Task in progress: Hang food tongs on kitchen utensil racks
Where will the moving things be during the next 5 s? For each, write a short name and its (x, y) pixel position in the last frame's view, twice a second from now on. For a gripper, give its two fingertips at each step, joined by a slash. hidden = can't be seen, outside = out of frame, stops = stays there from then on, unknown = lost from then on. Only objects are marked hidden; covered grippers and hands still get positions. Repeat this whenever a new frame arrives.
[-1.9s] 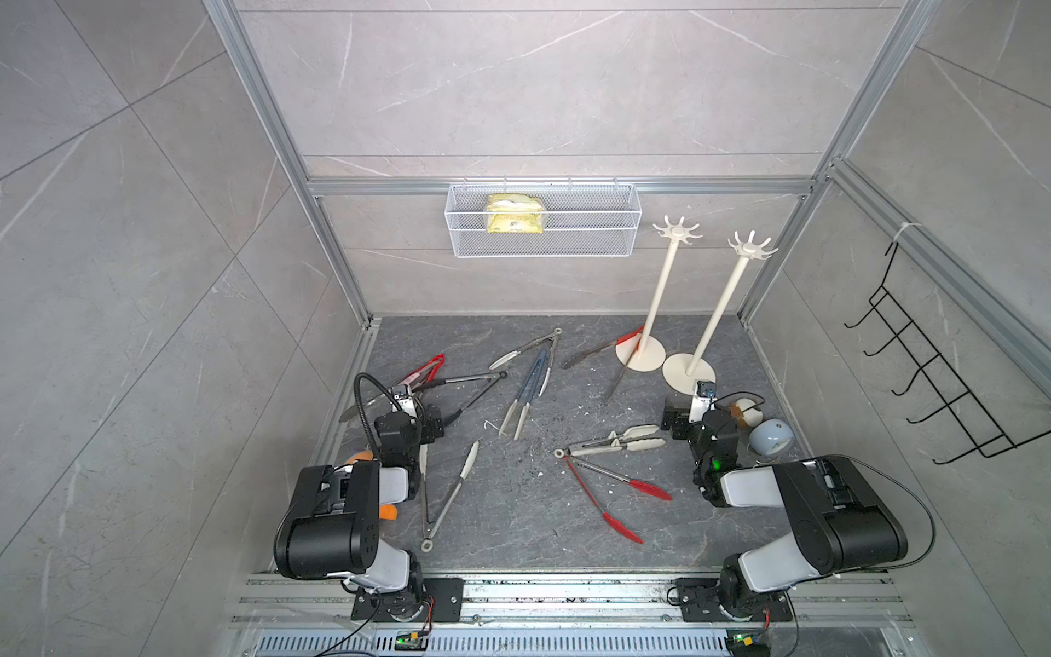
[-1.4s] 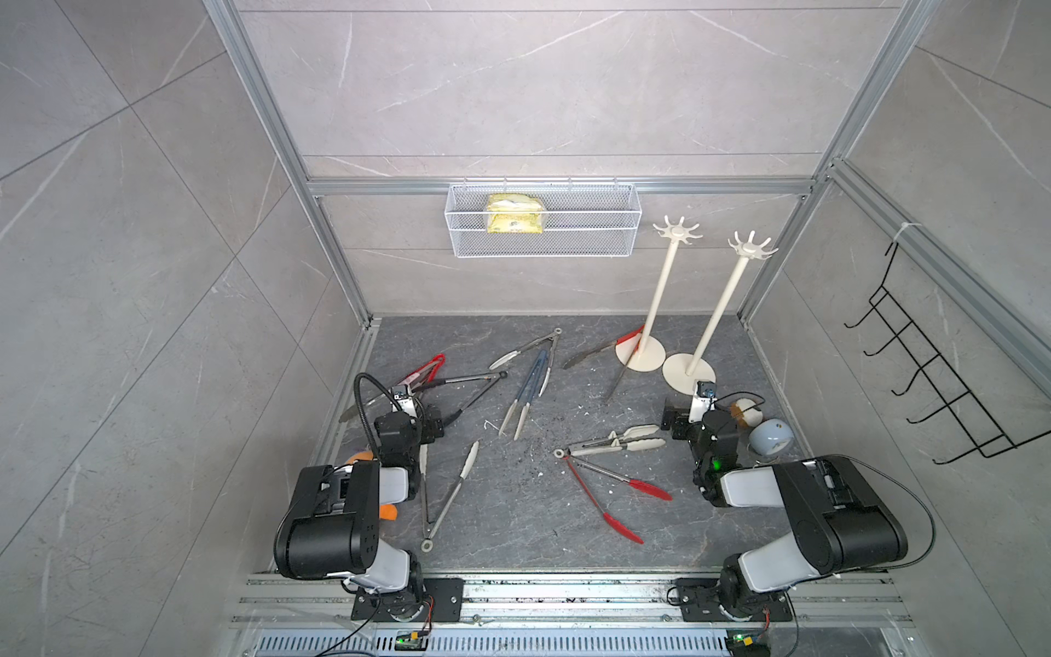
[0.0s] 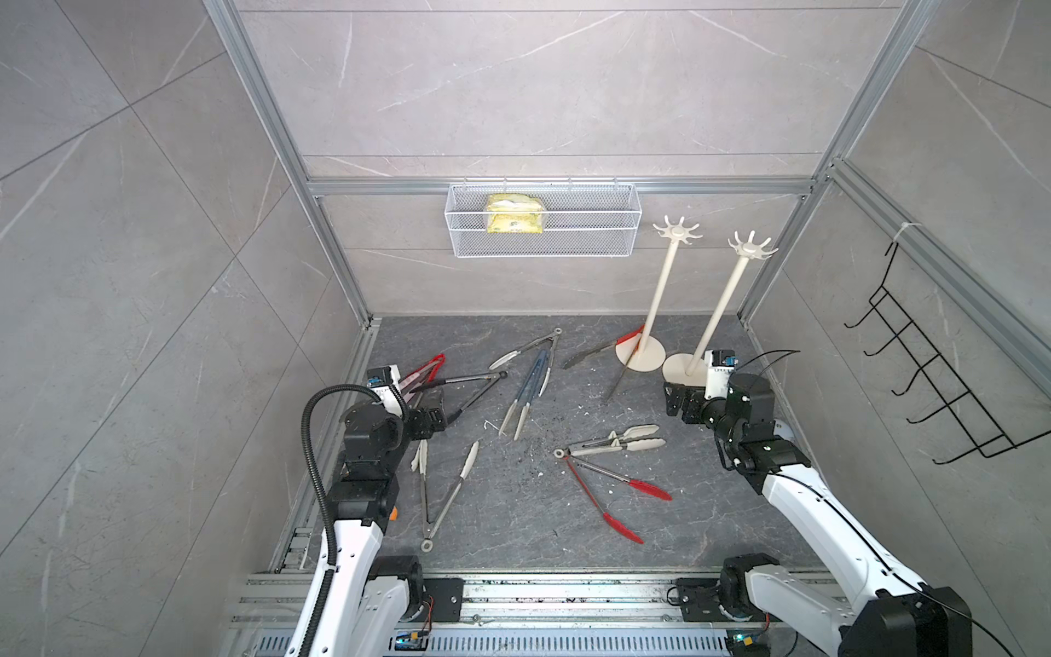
robot's left gripper: (399, 397)/(441, 391) (409, 396)/(450, 392) (415, 394)/(456, 394) (417, 395)/(457, 395) (418, 395)/(458, 395) stops
robot's right gripper: (665, 385)/(704, 386) (655, 370)/(691, 370) (653, 352)/(685, 350) (671, 332)/(702, 333) (703, 320)/(735, 325) (707, 303)/(735, 309) (711, 294)/(734, 298) (714, 288)/(733, 292) stops

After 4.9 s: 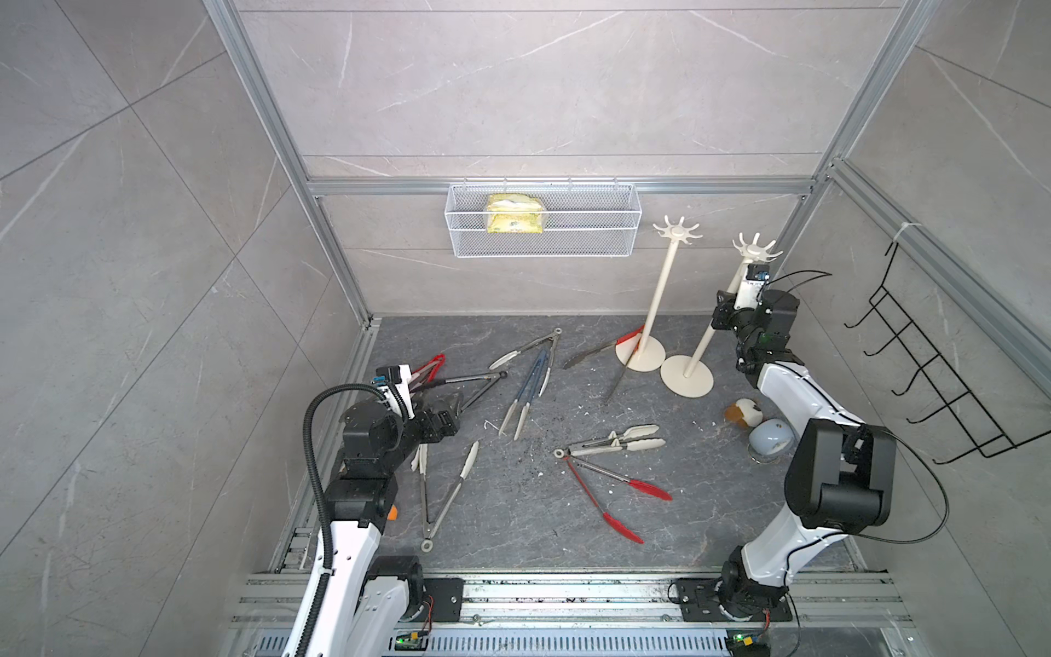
cream utensil rack: (718, 319) (718, 324) (723, 319) (716, 319) (684, 330) (623, 361) (570, 389) (528, 407) (514, 419) stops
robot's right gripper: (719, 292)/(727, 292) (718, 296)/(727, 296) (722, 290)/(731, 290) (717, 289)/(725, 289) (690, 296)/(697, 295) (616, 328)/(622, 324) (523, 384)/(529, 378) (502, 391)/(508, 385) (497, 401)/(509, 385) (505, 410)/(520, 390) (525, 422)/(552, 394)

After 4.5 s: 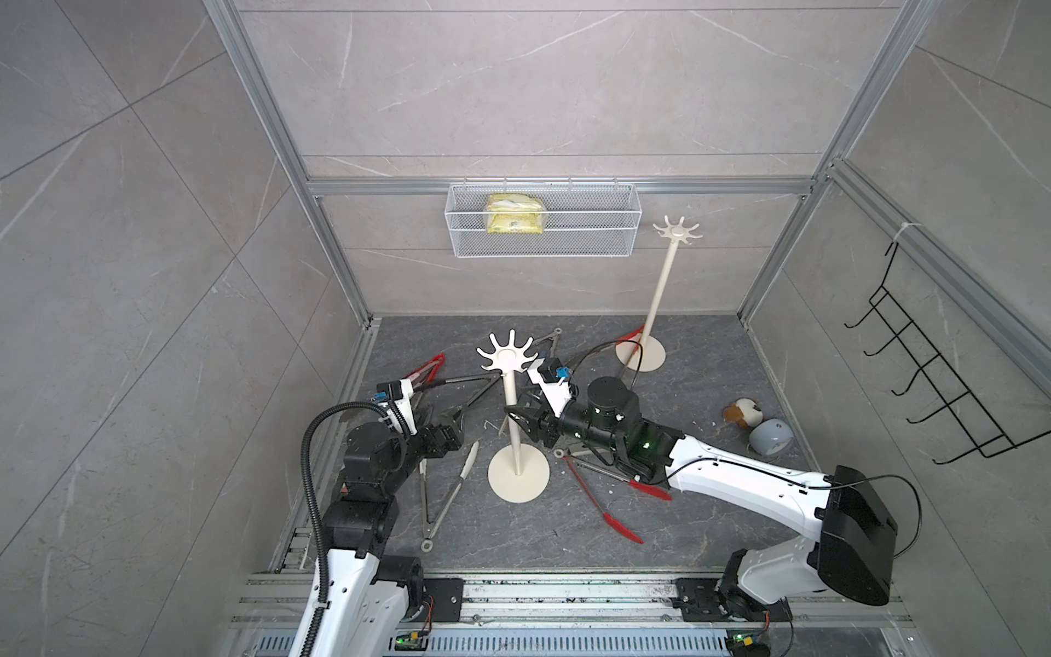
cream utensil rack: (514, 419) (514, 419) (514, 419) (514, 419) (514, 419) (514, 419) (513, 418) (508, 412) (502, 408) (485, 404) (476, 389)
robot's left gripper: (429, 411)/(465, 407) (432, 412)/(468, 407) (434, 415)/(469, 412) (436, 425)/(471, 422) (451, 438)/(483, 437) (484, 433)/(517, 442) (497, 402)/(524, 409) (509, 393)/(521, 397) (506, 390)/(514, 393) (483, 386)/(491, 389) (470, 370)/(478, 372)
robot's right gripper: (505, 410)/(520, 390) (525, 422)/(552, 394) (550, 435)/(579, 410) (579, 464)/(609, 444) (586, 487)/(613, 472) (583, 486)/(610, 472) (584, 486)/(610, 471) (583, 484)/(609, 469) stops

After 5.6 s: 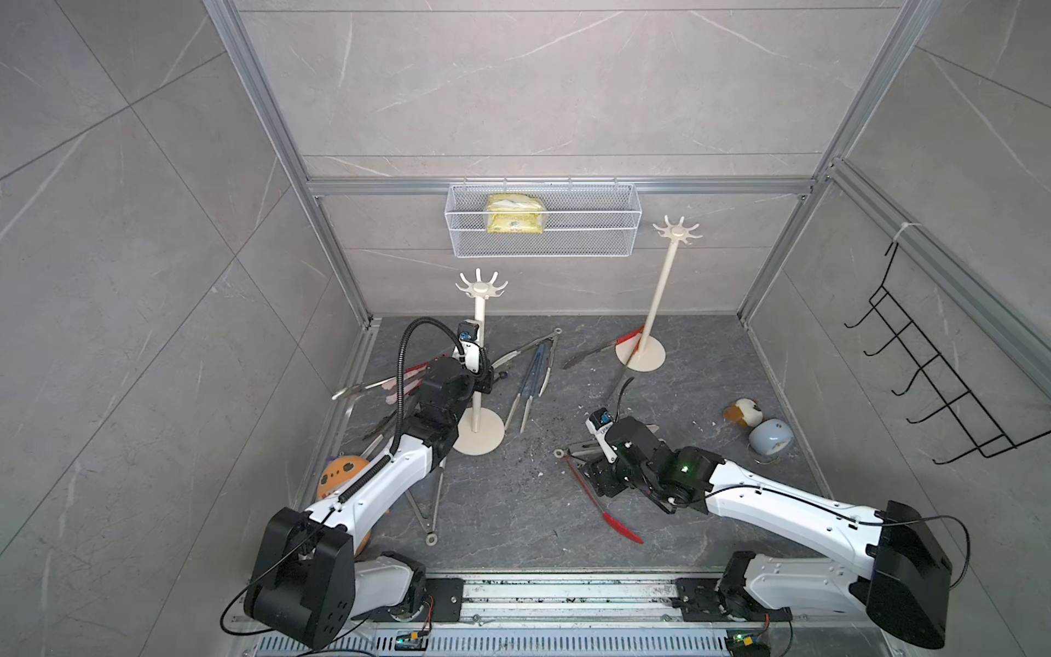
cream-tipped steel tongs: (424, 485) (424, 485) (424, 485) (424, 485) (424, 485) (424, 485) (424, 485) (424, 485) (427, 487) (439, 492) (454, 494)
robot's left gripper: (478, 343)/(486, 345) (479, 339)/(487, 340) (480, 337)/(488, 338) (456, 332)/(496, 335) (438, 357)/(484, 363) (422, 413)/(466, 406) (413, 471)/(452, 450) (414, 486)/(448, 464) (434, 489)/(454, 476) (454, 490)/(458, 487) (473, 484)/(475, 481)
robot's right gripper: (583, 471)/(608, 456) (585, 470)/(610, 456) (583, 467)/(608, 452) (582, 467)/(607, 453) (564, 459)/(593, 446) (555, 465)/(584, 453) (555, 463)/(586, 449) (559, 453)/(588, 433) (567, 459)/(596, 436) (572, 462)/(601, 438) (575, 465)/(604, 440)

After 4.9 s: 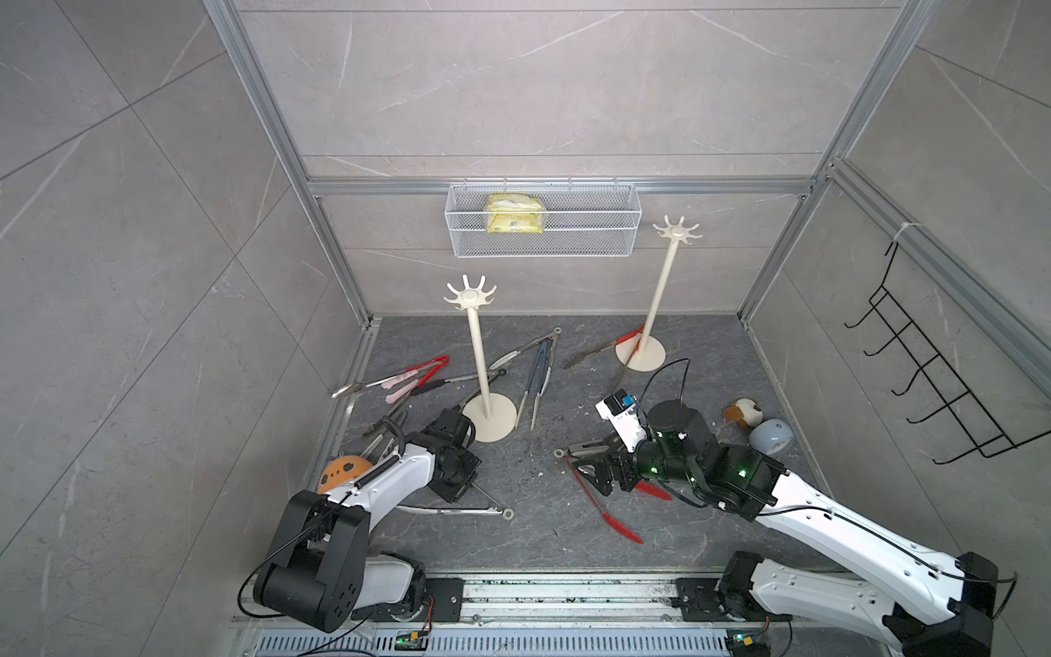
cream-tipped steel tongs: (450, 494) (466, 487) (479, 478) stops
robot's left gripper: (470, 486)/(472, 483) (480, 476)/(481, 473) (494, 468)/(497, 446) (486, 473)/(492, 440) (465, 474)/(494, 454) (472, 449)/(503, 452) (469, 464)/(491, 483) (467, 483)/(481, 503) (472, 485)/(485, 503) (479, 488)/(484, 496) (483, 485)/(486, 488)

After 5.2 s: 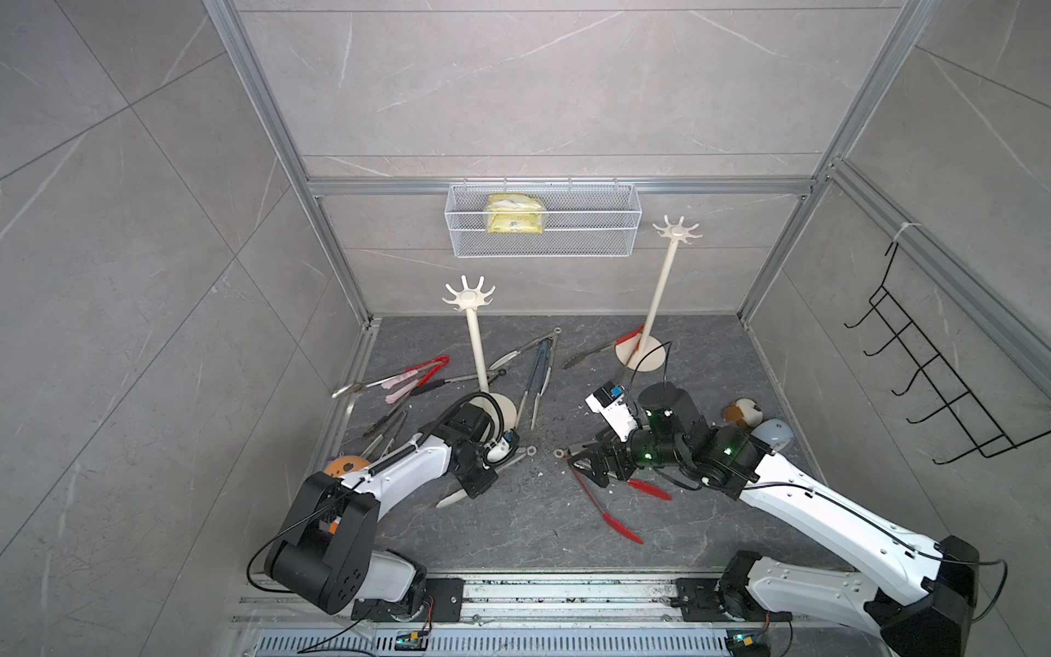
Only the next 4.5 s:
cream-tipped steel tongs: (481, 470) (479, 452) (473, 416) (438, 384) (433, 379) (427, 373) stops
robot's left gripper: (484, 481)/(486, 484) (483, 463)/(485, 466) (482, 429)/(485, 431) (454, 400)/(458, 401) (439, 384)/(443, 385) (444, 384)/(448, 385) stops

